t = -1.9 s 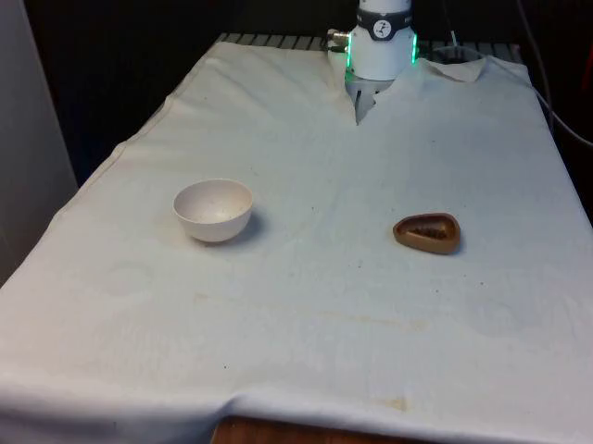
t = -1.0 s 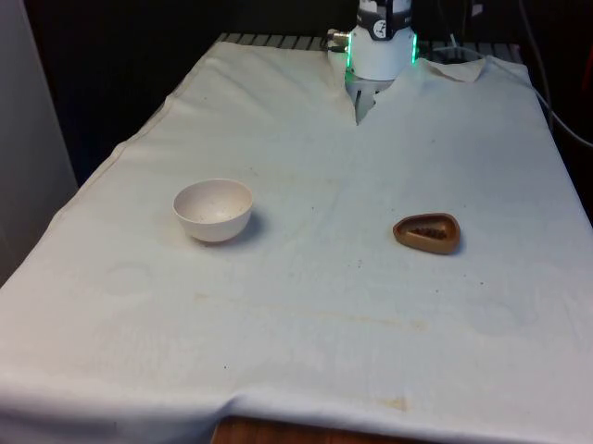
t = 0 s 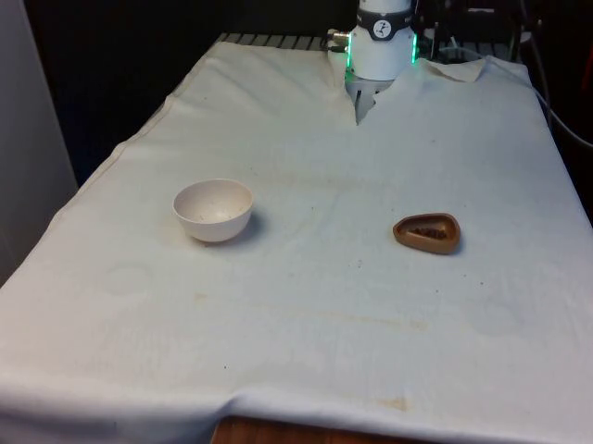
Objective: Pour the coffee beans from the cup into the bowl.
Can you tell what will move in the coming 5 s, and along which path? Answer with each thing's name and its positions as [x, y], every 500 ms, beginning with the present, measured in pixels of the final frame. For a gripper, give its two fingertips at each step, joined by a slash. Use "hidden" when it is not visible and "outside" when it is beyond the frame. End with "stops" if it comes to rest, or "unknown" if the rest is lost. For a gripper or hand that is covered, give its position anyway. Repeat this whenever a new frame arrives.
black robot gripper: [434, 58]/[510, 62] [433, 73]/[507, 77] [432, 87]/[505, 91] [435, 106]/[508, 111] [439, 126]/[512, 130] [443, 138]/[516, 143] [444, 153]/[516, 157] [445, 171]/[516, 177] [447, 187]/[516, 194] [445, 198]/[513, 206] [439, 210]/[505, 219]

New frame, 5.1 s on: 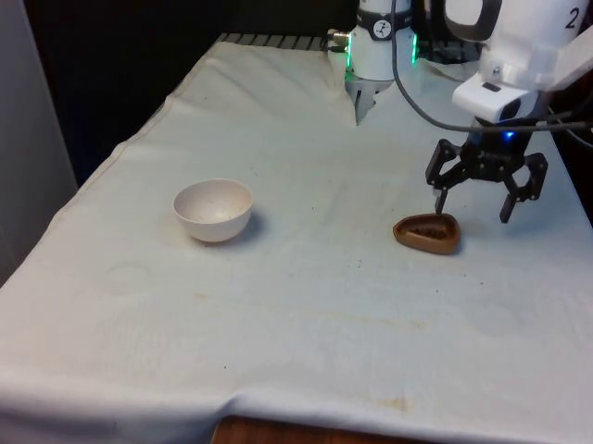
brown wooden cup: [428, 233] [428, 233] [428, 233] [428, 233] [428, 233] [428, 233] [426, 233] [426, 233] [425, 230] [425, 222] [427, 212]
dark coffee beans: [428, 233] [428, 233] [428, 233] [428, 233] [428, 233] [428, 233] [426, 233] [426, 233] [425, 231] [425, 223] [427, 214]
black robot gripper: [437, 213]/[503, 221] [425, 220]/[490, 229] [420, 226]/[484, 235] [423, 228]/[488, 237] [424, 228]/[488, 237] [437, 234]/[473, 240] [448, 236]/[461, 240] [448, 236]/[460, 240] [448, 233]/[460, 237] [449, 225]/[461, 230] [451, 216]/[463, 221]

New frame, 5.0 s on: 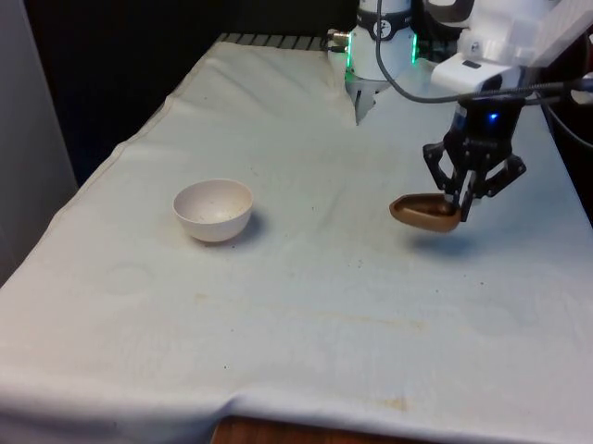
brown wooden cup: [427, 212] [428, 203] [425, 191] [413, 178] [394, 167] [374, 157] [356, 151] [339, 146] [306, 139] [275, 132] [266, 132]
black robot gripper: [451, 216]/[463, 220] [453, 207]/[465, 211] [451, 195]/[463, 200] [439, 182]/[451, 186] [419, 171]/[432, 176] [399, 162]/[411, 167] [381, 157]/[393, 161] [363, 150]/[376, 154] [330, 144]/[343, 148] [299, 138]/[312, 142] [291, 137]/[303, 140]

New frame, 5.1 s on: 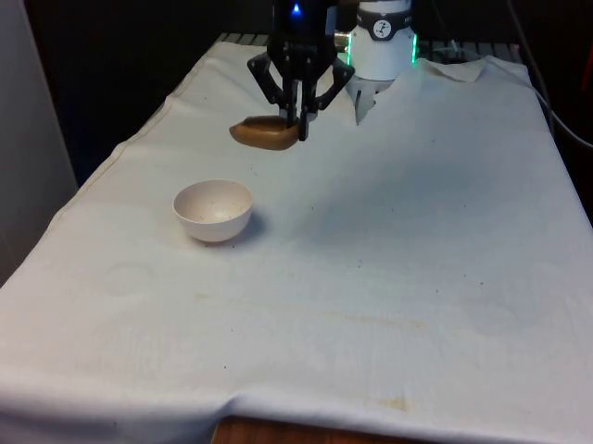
brown wooden cup: [265, 132] [263, 142] [252, 147] [240, 153] [231, 159] [224, 166] [219, 171] [219, 171] [219, 170] [221, 167] [223, 165]
black robot gripper: [290, 137]/[302, 140] [287, 143]/[299, 145] [275, 148]/[287, 149] [263, 152]/[274, 153] [253, 156]/[264, 157] [245, 161]/[256, 161] [240, 164]/[250, 164] [239, 164]/[249, 163] [240, 161]/[249, 160] [241, 158]/[249, 156] [242, 154]/[250, 152]

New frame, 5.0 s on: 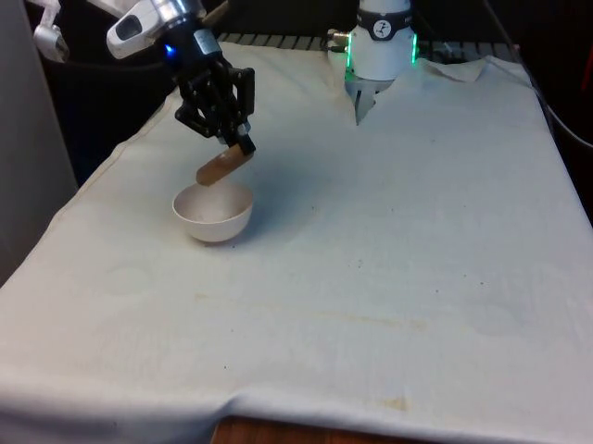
brown wooden cup: [223, 165] [227, 162] [228, 160] [226, 157] [224, 151] [223, 146] [221, 143] [220, 138] [216, 131] [213, 121] [211, 112]
dark coffee beans: hidden hidden hidden hidden hidden hidden [219, 219] [217, 219] [215, 219] [213, 211] [213, 207]
black robot gripper: [242, 154]/[250, 152] [244, 151]/[253, 148] [245, 147]/[253, 144] [241, 143]/[249, 140] [239, 137]/[246, 132] [237, 130]/[244, 125] [234, 125]/[241, 119] [229, 118]/[235, 112] [222, 108]/[228, 102] [218, 96]/[224, 90] [214, 86]/[219, 78]

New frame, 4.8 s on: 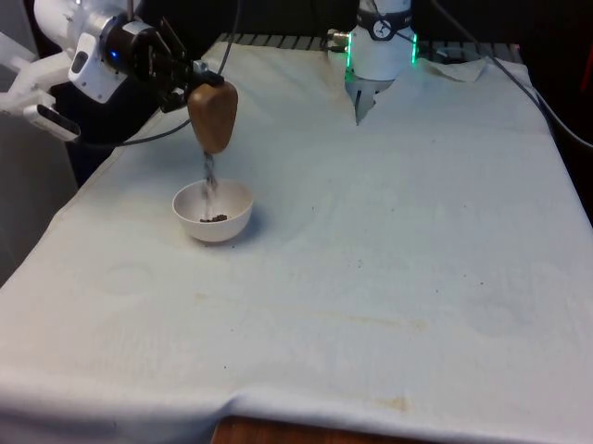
brown wooden cup: [212, 115] [209, 107] [207, 93] [205, 87] [203, 81] [209, 85] [224, 96] [240, 112] [255, 128] [271, 144] [284, 160]
dark coffee beans: [211, 199] [215, 218] stops
black robot gripper: [216, 90]/[221, 82] [210, 80]/[216, 72] [206, 66]/[210, 58] [202, 60]/[206, 52] [199, 55]/[203, 47] [205, 57]/[209, 50] [223, 66]/[228, 59] [242, 83]/[247, 75] [260, 100]/[265, 93] [276, 118]/[283, 112] [292, 136]/[298, 130]

